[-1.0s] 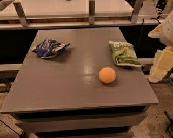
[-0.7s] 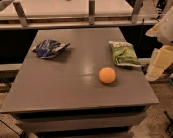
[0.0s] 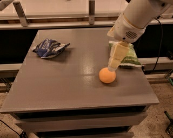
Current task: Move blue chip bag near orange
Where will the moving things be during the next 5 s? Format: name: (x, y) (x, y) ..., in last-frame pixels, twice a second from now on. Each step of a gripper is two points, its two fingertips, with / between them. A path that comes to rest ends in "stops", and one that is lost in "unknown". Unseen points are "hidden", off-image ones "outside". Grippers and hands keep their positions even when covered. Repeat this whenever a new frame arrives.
blue chip bag: (50, 49) (50, 49) (50, 49) (50, 49) (50, 49) (50, 49) (50, 49) (49, 48) (48, 48) (49, 45) (53, 44)
robot gripper: (111, 70)/(108, 34) (94, 70)/(91, 36) (93, 69)/(91, 34) (89, 63)/(88, 30) (84, 57)/(82, 26) (77, 54)/(75, 23) (73, 56)/(68, 26) (68, 57)/(61, 31) (61, 53)/(56, 41) (60, 47)/(58, 39) (62, 42)/(61, 37)

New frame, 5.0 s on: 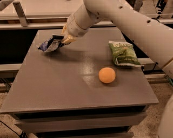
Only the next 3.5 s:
blue chip bag: (53, 44) (60, 44) (68, 45) (74, 45) (79, 46) (81, 49) (82, 55) (86, 61)
robot gripper: (62, 42)/(61, 37) (67, 41)/(67, 34) (73, 41)/(73, 33) (81, 41)/(81, 33) (85, 42)/(86, 33) (89, 45)/(88, 35) (92, 51)/(86, 36) (99, 55)/(87, 19)

